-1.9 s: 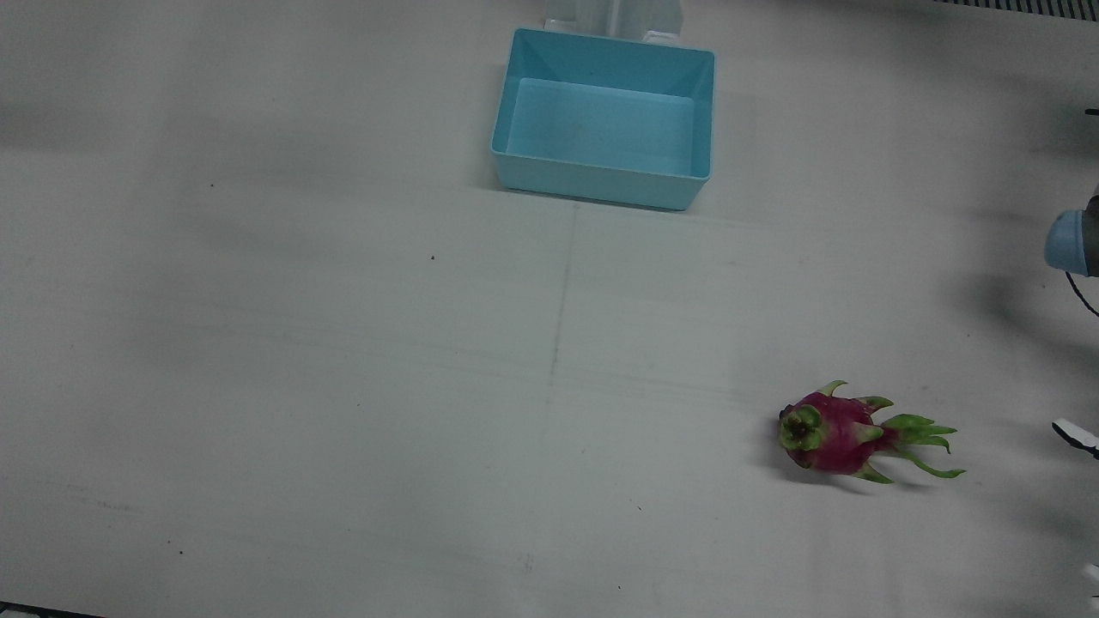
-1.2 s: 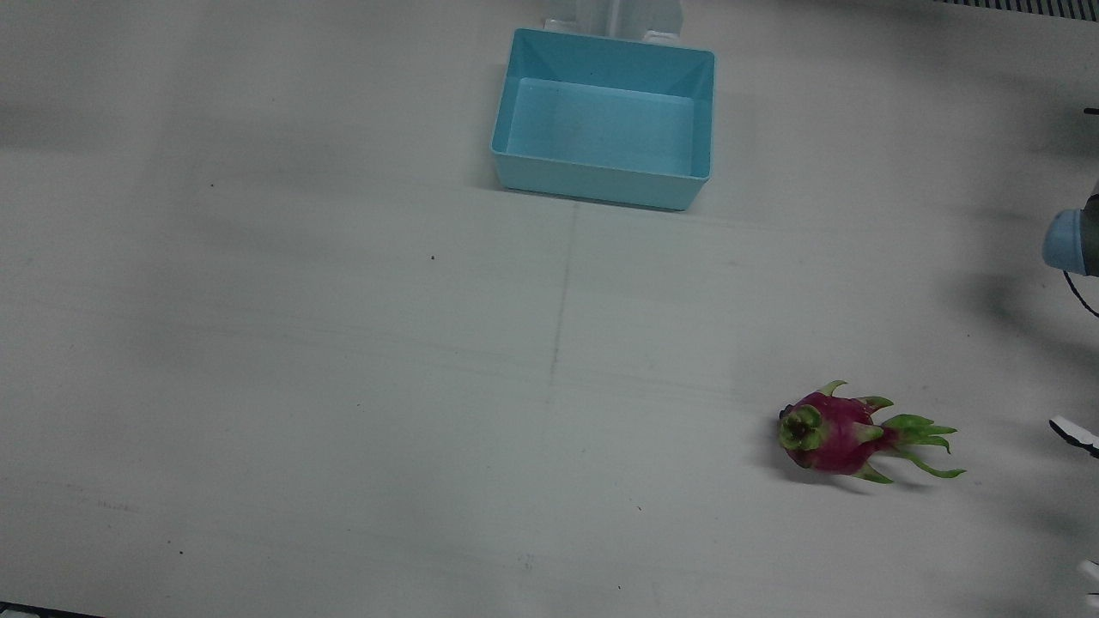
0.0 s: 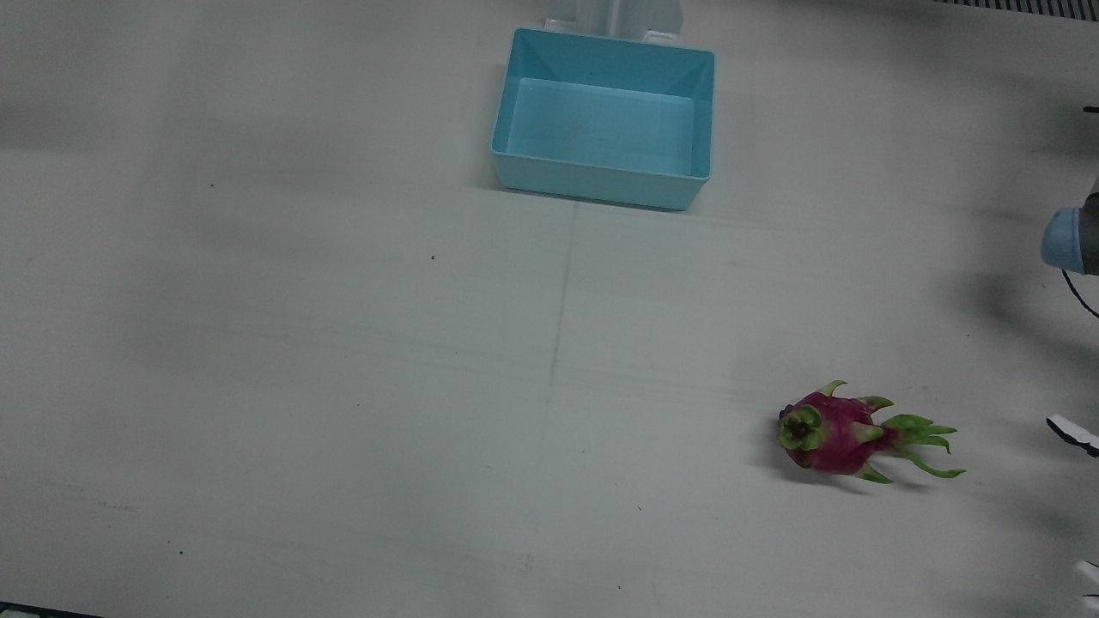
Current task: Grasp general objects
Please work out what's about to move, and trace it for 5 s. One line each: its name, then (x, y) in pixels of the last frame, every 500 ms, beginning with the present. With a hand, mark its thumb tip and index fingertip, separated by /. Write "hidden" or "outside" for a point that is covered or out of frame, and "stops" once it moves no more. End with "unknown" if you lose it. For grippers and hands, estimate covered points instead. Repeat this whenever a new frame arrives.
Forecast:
five-fingered robot hand: (1049, 419)/(1077, 565) (985, 391)/(976, 516) (921, 363)/(875, 467) (860, 338)/(782, 427) (839, 342)/(768, 469) (845, 347)/(776, 476) (852, 353)/(784, 482) (856, 353)/(792, 486) (859, 349)/(801, 486) (861, 345)/(810, 486) (861, 347)/(818, 481)

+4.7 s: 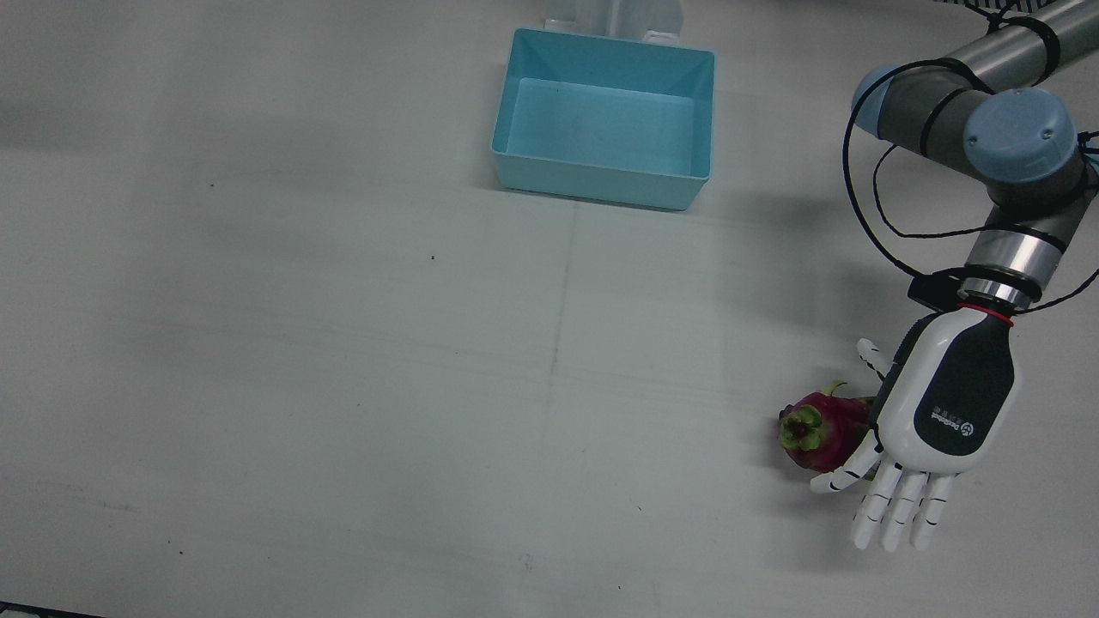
pink dragon fruit: (841, 434) (843, 429) (845, 424) (845, 417) (832, 397) (829, 385) (825, 376) (824, 373) (826, 373) (828, 374) (824, 359)
five-fingered robot hand: (862, 343)/(814, 486) (860, 349)/(822, 476) (859, 355)/(830, 467) (856, 360)/(838, 456) (844, 357)/(834, 433) (852, 353)/(828, 420) (839, 324)/(812, 403) (824, 298)/(794, 394) (818, 293)/(780, 395) (813, 287)/(765, 396) (811, 277)/(762, 382)

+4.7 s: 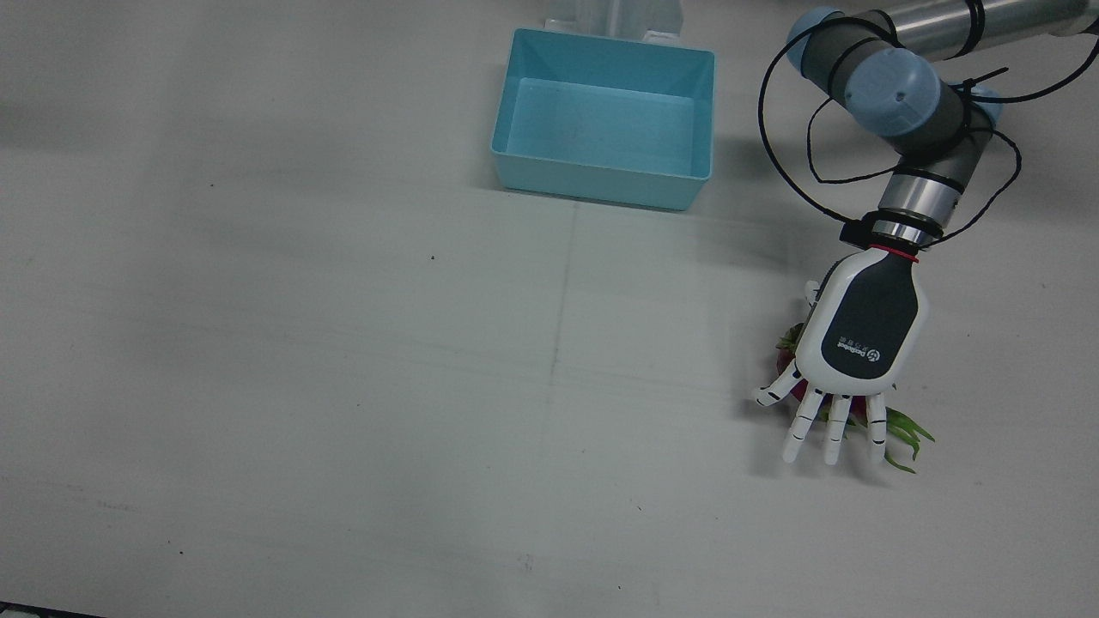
pink dragon fruit: (829, 374) (820, 346) (811, 318) (778, 281) (726, 237) (694, 189) (690, 134) (686, 78) (657, 64) (603, 94) (565, 115)
five-fingered robot hand: (811, 285)/(759, 397) (811, 271)/(764, 370) (811, 257)/(769, 343) (790, 229)/(739, 302) (753, 192)/(684, 252) (728, 154)/(647, 196) (718, 115)/(638, 133) (709, 75)/(630, 69) (713, 60)/(622, 50) (731, 70)/(615, 79) (744, 77)/(610, 100)

